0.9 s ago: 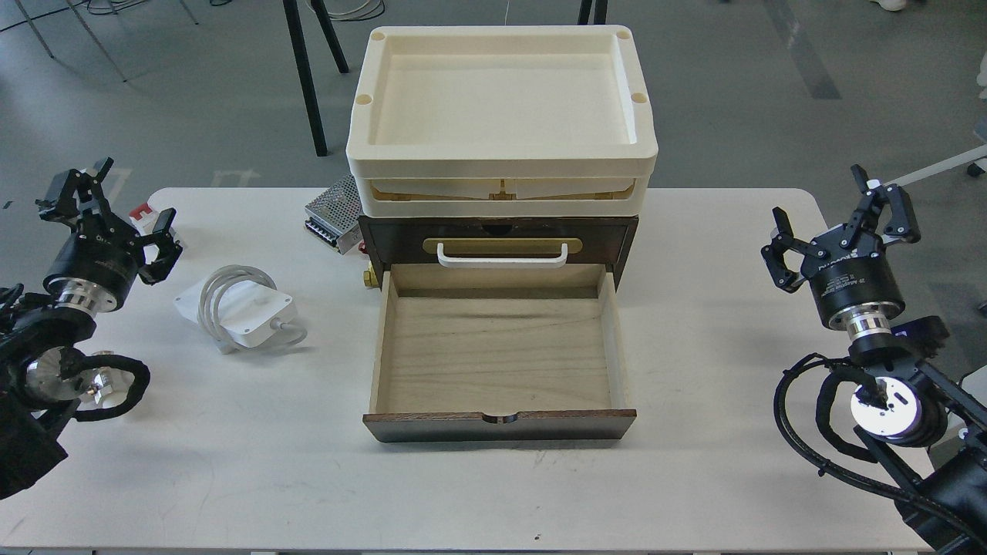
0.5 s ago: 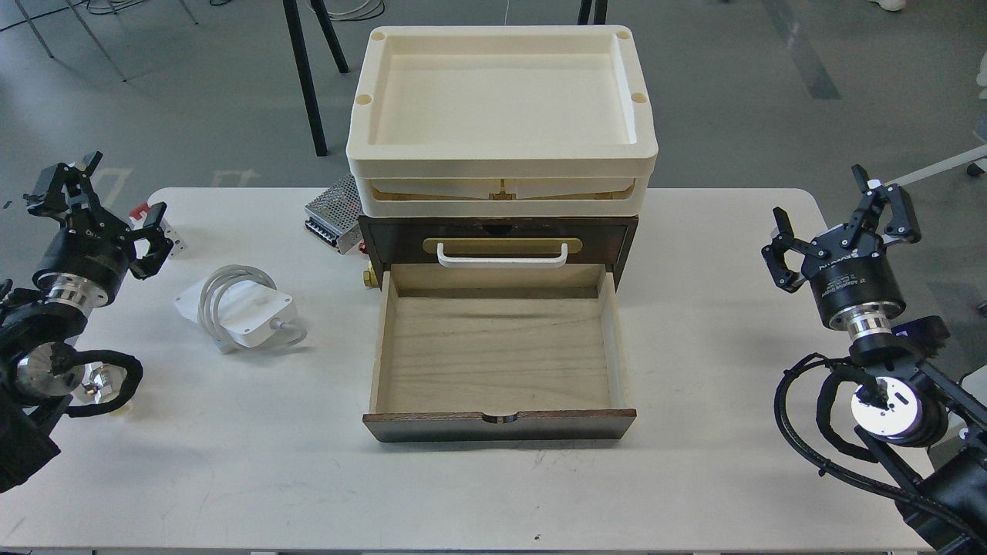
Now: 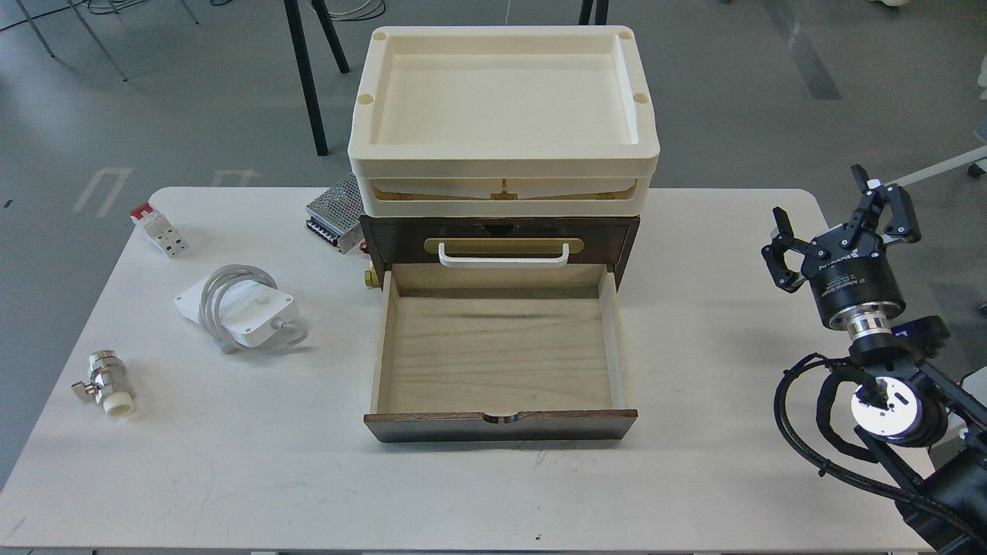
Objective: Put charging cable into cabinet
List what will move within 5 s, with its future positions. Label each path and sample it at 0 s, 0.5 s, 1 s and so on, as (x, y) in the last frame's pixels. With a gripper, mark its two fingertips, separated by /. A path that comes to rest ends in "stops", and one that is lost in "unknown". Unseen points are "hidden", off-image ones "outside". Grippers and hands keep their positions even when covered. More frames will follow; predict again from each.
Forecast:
white power strip with coiled cable: (241, 308) (241, 308) (241, 308) (241, 308) (241, 308) (241, 308) (242, 308) (238, 303) (171, 257) (79, 131) hidden
robot's left gripper: outside outside outside (175, 125)/(112, 96) (228, 283)/(180, 252) (246, 299)/(199, 275) (227, 299)/(209, 292) (217, 296)/(216, 296) (152, 255)/(151, 255) (32, 163)/(31, 163) outside

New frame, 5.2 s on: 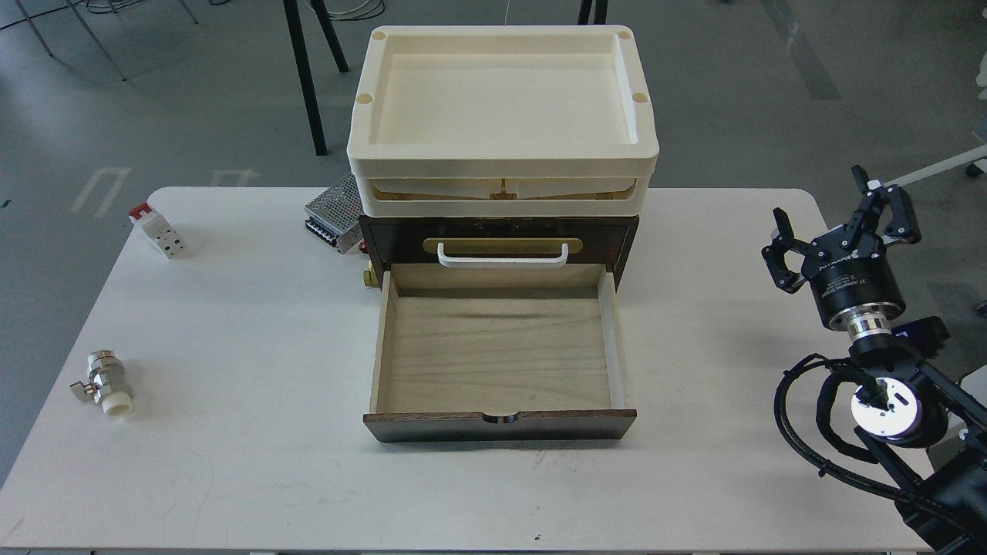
white power strip with coiled cable: hidden (393, 3) (444, 145) (464, 292) (466, 310) (467, 328) (487, 346) (496, 356) stops
robot's left gripper: outside outside (463, 143)/(463, 142) (456, 268)/(456, 268) (456, 303)/(455, 303) (456, 308)/(454, 307) (479, 330)/(463, 319) (486, 334)/(454, 313) (429, 320)/(398, 301) (265, 216)/(242, 243) (162, 193)/(181, 246)

